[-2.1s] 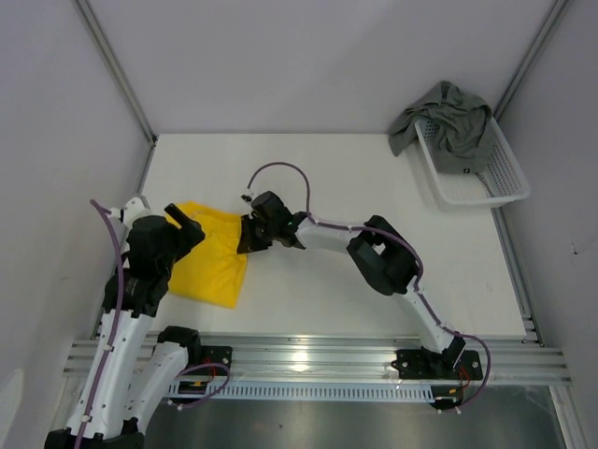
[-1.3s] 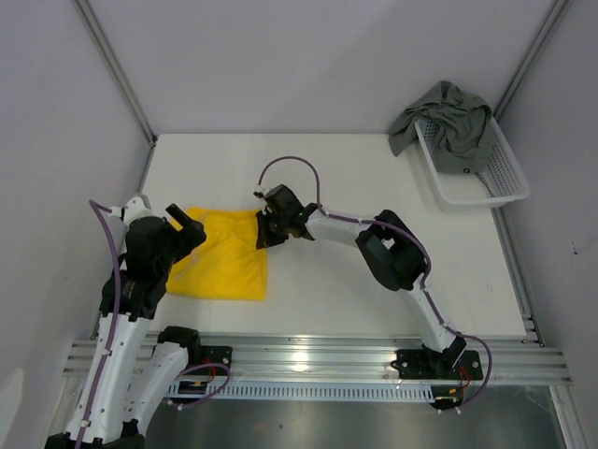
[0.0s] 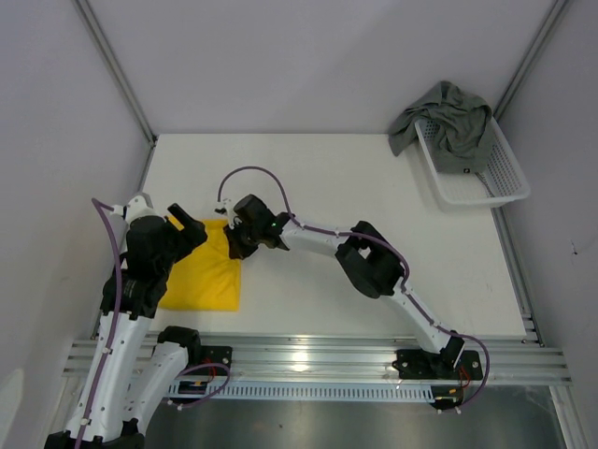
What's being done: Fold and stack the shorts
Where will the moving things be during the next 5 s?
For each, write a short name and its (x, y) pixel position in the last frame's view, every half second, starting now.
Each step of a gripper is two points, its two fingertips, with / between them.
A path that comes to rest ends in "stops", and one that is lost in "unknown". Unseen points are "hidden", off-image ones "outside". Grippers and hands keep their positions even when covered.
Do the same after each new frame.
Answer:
yellow shorts: (186, 265) (185, 274) (188, 284) (182, 279) stops
grey shorts: (448, 126) (448, 126) (448, 126) (448, 126) (448, 126) (448, 126) (448, 126) (448, 126) (448, 126) (448, 124) (399, 134)
robot's left gripper: (176, 241)/(201, 224) (176, 240)/(201, 223) (176, 240)/(201, 223) (177, 240)/(202, 224) (172, 232)/(199, 216) (191, 236)/(219, 223) (220, 239)/(247, 232) (247, 241)/(274, 238) (252, 245)/(277, 240) (254, 245)/(279, 241) (249, 243)/(275, 238)
robot's right gripper: (231, 258)/(231, 258) (232, 275)/(232, 275) (235, 278)/(235, 278) (224, 272)/(224, 271) (241, 255)/(256, 244) (285, 205)/(310, 198) (425, 135)/(449, 155) (432, 129)/(456, 144) (440, 134)/(458, 144) (461, 122)/(461, 122) (429, 38)/(429, 38)

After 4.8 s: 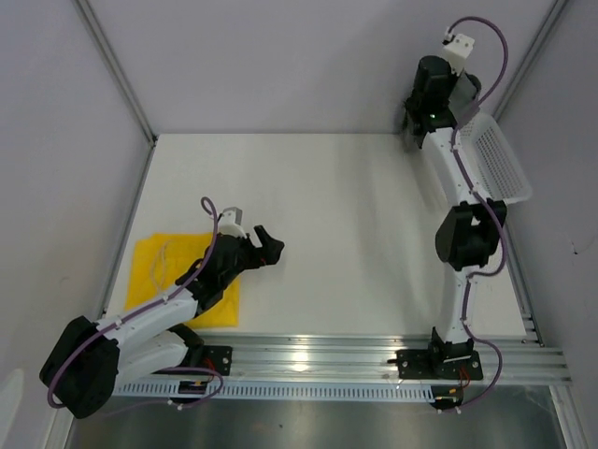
grey shorts: (441, 110) (356, 158) (333, 194) (326, 226) (318, 258) (312, 261) (305, 261) (299, 262) stops
robot's left gripper: (256, 246)/(282, 243) (229, 233)/(254, 228) (209, 231)/(235, 225) (248, 240)/(277, 239) (262, 244)/(292, 247) (263, 240)/(294, 243) (281, 235)/(313, 248) (273, 222)/(305, 225) (240, 245)/(271, 241) (246, 261)/(276, 261) (255, 260)/(289, 268)
robot's right gripper: (448, 76)/(448, 76) (400, 76)/(400, 76) (291, 239)/(318, 226) (363, 237)/(383, 242) (354, 248)/(372, 260) (352, 249)/(352, 249) (316, 233)/(316, 233) (305, 261)/(305, 261) (281, 307)/(288, 289) (318, 241)/(333, 237) (325, 237)/(339, 247)

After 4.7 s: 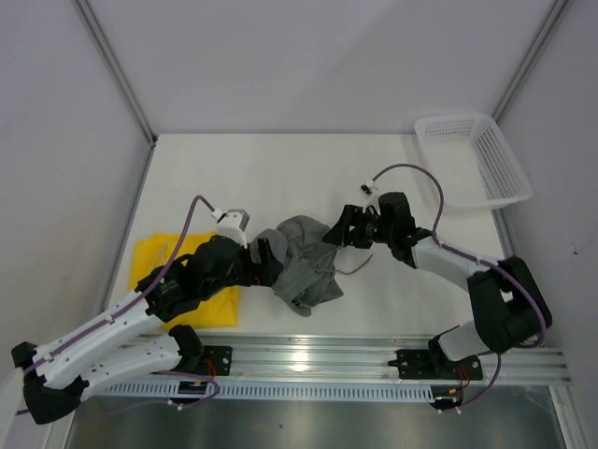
grey shorts: (299, 261) (299, 261) (299, 261) (299, 261) (299, 261) (298, 259) (298, 259) (297, 258) (295, 257) (298, 255) (315, 253)
robot's left gripper: (250, 262)/(281, 265) (259, 260)/(293, 270) (272, 266)/(306, 281) (274, 273)/(307, 291) (271, 282)/(301, 303) (260, 274)/(293, 287) (261, 274)/(295, 286) (261, 270)/(296, 279) (241, 288)/(270, 293) (236, 290)/(268, 294) (247, 266)/(280, 266)
robot's right gripper: (323, 239)/(338, 240) (324, 234)/(337, 245) (325, 230)/(336, 242) (323, 225)/(333, 237) (321, 223)/(329, 234) (317, 222)/(324, 232) (317, 221)/(323, 231) (316, 221)/(323, 231) (318, 220)/(321, 225) (329, 216)/(329, 216) (351, 214)/(351, 214)

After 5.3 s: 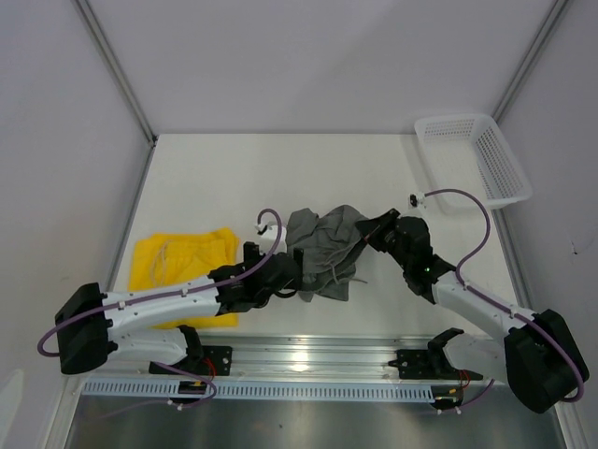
grey shorts: (323, 252) (323, 252) (321, 252) (325, 245) (327, 239) (320, 237) (306, 238) (305, 238) (305, 238) (304, 237) (305, 231)
robot's left gripper: (265, 263)/(298, 267) (266, 269)/(297, 277) (252, 269)/(281, 274) (265, 251)/(285, 252) (279, 237)/(279, 237) (257, 221)/(257, 221) (255, 227)/(255, 227) (254, 223)/(254, 223) (253, 224)/(253, 224) (255, 224)/(255, 224) (252, 220)/(252, 220)
robot's right gripper: (358, 223)/(358, 223) (360, 222)/(360, 222) (360, 220)/(360, 220) (362, 219)/(362, 219) (372, 215)/(372, 215) (401, 204)/(408, 215) (360, 221)/(375, 229) (357, 256)/(373, 258) (350, 255)/(367, 256) (347, 256)/(361, 256) (352, 228)/(352, 228)

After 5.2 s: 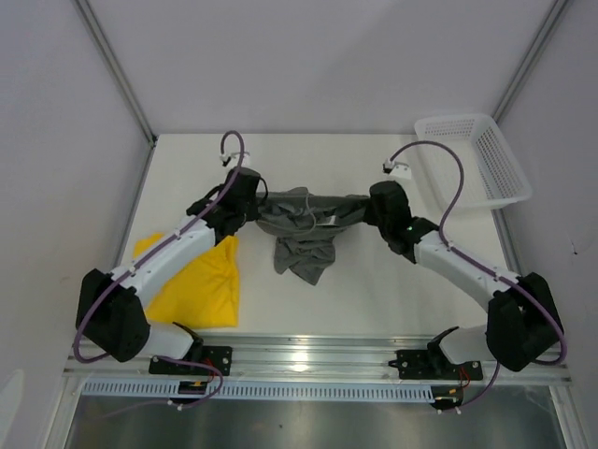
grey shorts: (307, 227) (300, 214) (295, 206) (305, 234) (309, 183) (308, 188) (313, 197) (318, 205) (322, 206) stops
robot's left gripper: (247, 206)/(247, 206) (224, 130)/(224, 130) (192, 174)/(192, 174) (225, 160)/(225, 160) (223, 141)/(223, 141) (199, 165)/(199, 165) (261, 174)/(261, 174) (273, 181)/(273, 181) (242, 156)/(266, 143) (226, 154)/(252, 139) (186, 164)/(210, 145)
robot's right gripper: (372, 207)/(372, 207) (386, 145)/(386, 145) (400, 176)/(400, 176) (395, 170)/(395, 170) (400, 146)/(400, 146) (427, 168)/(427, 168) (391, 189)/(391, 189) (382, 186)/(382, 186) (376, 140)/(397, 155) (300, 206)/(318, 206) (249, 250)/(266, 239)

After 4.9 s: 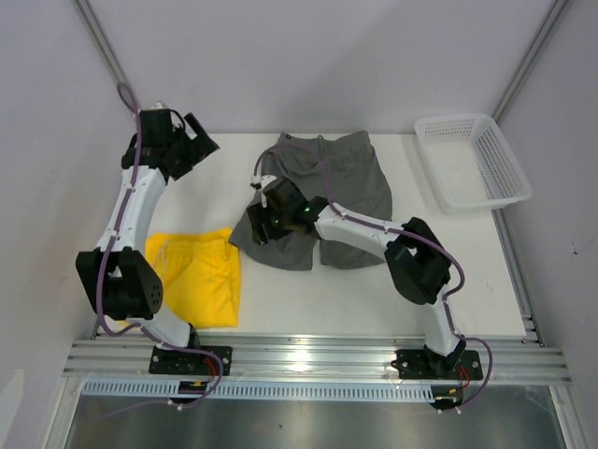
grey shorts: (322, 203) (323, 203) (327, 206) (332, 217) (335, 234) (334, 234) (334, 234) (335, 234) (335, 234) (334, 234) (323, 236)
robot's left gripper: (194, 166)/(218, 147) (179, 163)/(205, 143) (181, 172)/(207, 152) (200, 187)/(224, 169) (228, 203)/(252, 187) (231, 203)/(254, 188) (231, 202)/(254, 187) (241, 211)/(262, 198) (249, 210)/(267, 201) (251, 208)/(257, 205) (240, 202)/(240, 202)
robot's right gripper: (255, 239)/(272, 231) (235, 250)/(252, 236) (254, 247)/(254, 247) (284, 319)/(284, 319) (286, 345)/(297, 327) (277, 347)/(289, 333) (286, 338)/(292, 333) (301, 333)/(301, 333) (297, 332)/(297, 332) (296, 333)/(296, 333) (293, 339)/(293, 339)

